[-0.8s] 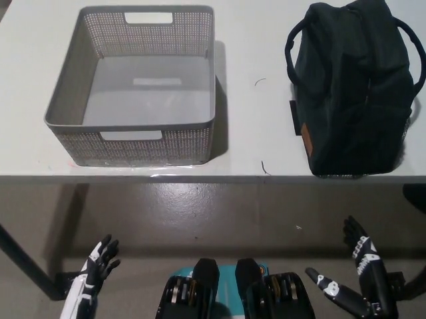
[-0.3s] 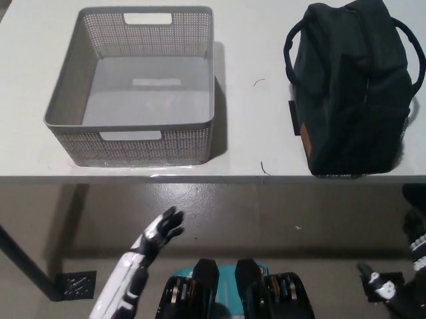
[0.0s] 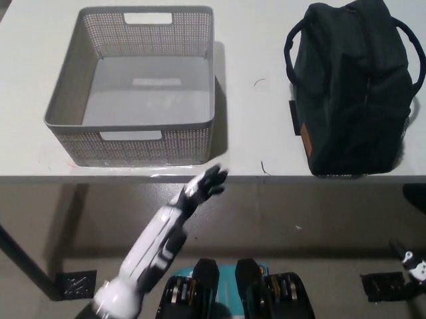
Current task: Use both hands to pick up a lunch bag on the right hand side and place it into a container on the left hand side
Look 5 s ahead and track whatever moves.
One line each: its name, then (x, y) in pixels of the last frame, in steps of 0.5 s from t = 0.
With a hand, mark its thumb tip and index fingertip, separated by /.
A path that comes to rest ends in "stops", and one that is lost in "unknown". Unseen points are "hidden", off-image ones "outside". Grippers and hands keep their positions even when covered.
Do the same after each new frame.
dark green lunch bag: (354, 88) (354, 88) (354, 88) (354, 88) (354, 88) (354, 88) (340, 82) (319, 77) (312, 74) (344, 68) (357, 37)
left robot hand: (180, 229)/(217, 166) (229, 136)/(261, 88) (262, 36)/(287, 19) (275, 0)/(293, 1) (282, 7)/(294, 17) (291, 41)/(296, 55) (296, 61)/(294, 73) (282, 68)/(281, 73) (273, 73)/(276, 71) (304, 65)/(311, 61) (312, 29)/(322, 25)
right robot hand: (393, 244)/(425, 193) outside (417, 72)/(425, 43) (417, 69)/(424, 52) (417, 68)/(421, 56) (415, 89)/(418, 56) (389, 104)/(395, 74) (360, 102)/(369, 74) (352, 98)/(363, 64) (387, 96)/(404, 58) (405, 57)/(419, 27)

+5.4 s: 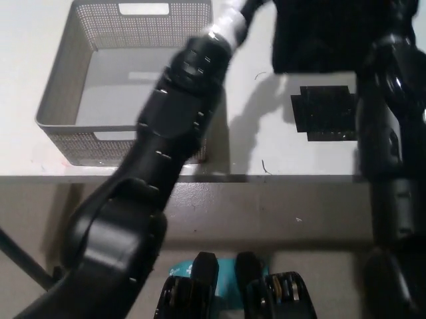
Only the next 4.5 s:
dark green lunch bag: (326, 5) (231, 0) (130, 22) (126, 51) (146, 60) (144, 64) (150, 64) stops
left robot hand: (268, 0)/(278, 0) (155, 0)/(170, 0) (61, 0)/(73, 0) (67, 31)/(76, 33) (76, 60)/(92, 49) (15, 93)/(26, 82) (8, 148)/(33, 122) (80, 245)/(110, 212) (122, 306)/(151, 272) (124, 303)/(148, 272)
right robot hand: (379, 3)/(399, 0) (283, 0)/(293, 0) (167, 5)/(184, 0) (156, 37)/(175, 13) (193, 68)/(219, 19) (331, 154)/(344, 110) (355, 223)/(382, 152) (330, 291)/(349, 225) (303, 318)/(316, 268) (287, 312)/(311, 263)

